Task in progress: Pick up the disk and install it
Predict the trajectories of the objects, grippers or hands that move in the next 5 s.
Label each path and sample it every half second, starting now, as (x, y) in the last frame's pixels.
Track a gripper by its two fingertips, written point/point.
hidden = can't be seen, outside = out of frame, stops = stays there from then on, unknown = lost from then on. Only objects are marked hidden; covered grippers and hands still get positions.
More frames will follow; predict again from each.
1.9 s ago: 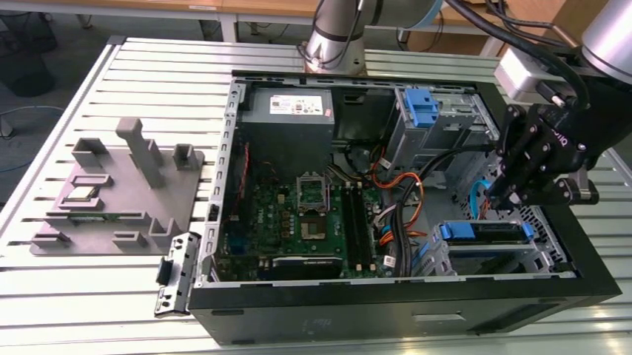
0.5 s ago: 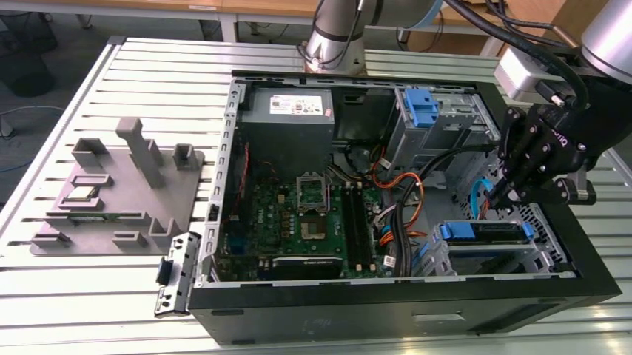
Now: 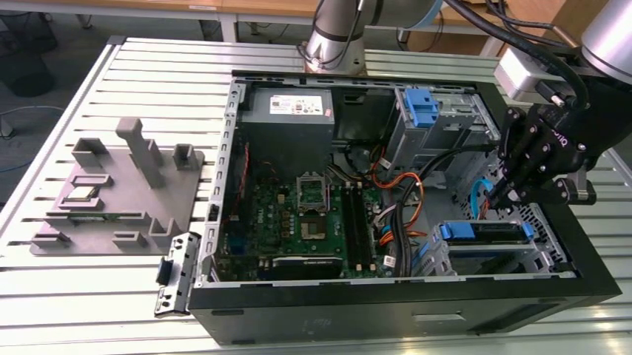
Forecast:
gripper: (499, 198)/(501, 202) (499, 198)/(501, 202) (500, 202)/(502, 206) (502, 206)/(504, 211) (502, 211)/(504, 216) (501, 214)/(503, 218) (501, 214)/(503, 219) (500, 215)/(502, 220) stops

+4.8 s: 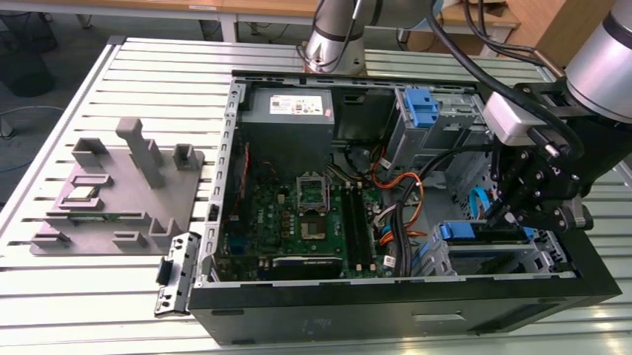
gripper: (495, 217)/(498, 222) (495, 217)/(498, 222) (495, 218)/(497, 222) (494, 219)/(497, 223) (493, 220)/(496, 224) (493, 220)/(495, 224) (493, 220)/(495, 224) (492, 217)/(497, 227) (496, 213)/(501, 222) (501, 207)/(507, 217) (503, 207)/(509, 216)

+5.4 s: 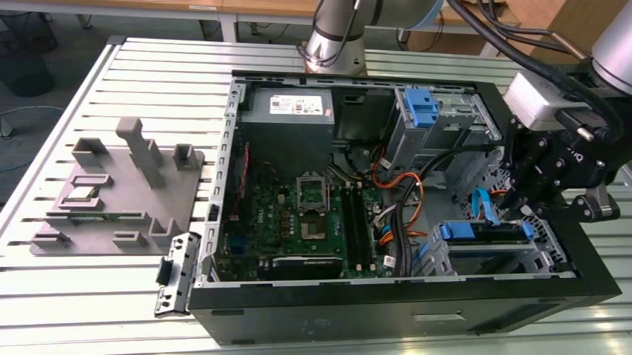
gripper: (508, 206)/(514, 216) (513, 206)/(519, 216) (513, 206)/(519, 216) (513, 206)/(518, 216) (516, 204)/(520, 214) (516, 202)/(521, 212) (516, 202)/(521, 212) (519, 202)/(524, 212) (522, 202)/(526, 212) stops

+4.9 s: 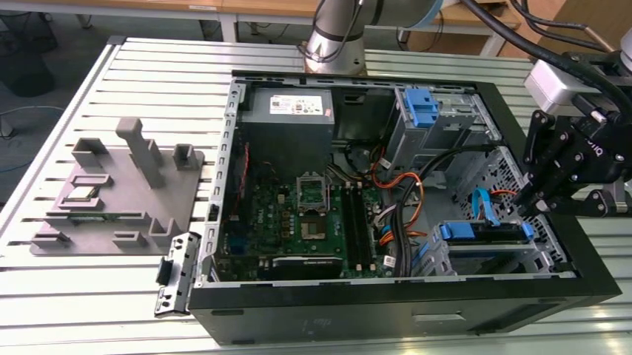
gripper: (524, 202)/(529, 212) (525, 202)/(529, 212) (524, 201)/(529, 211) (521, 196)/(526, 206) (519, 192)/(524, 201) stops

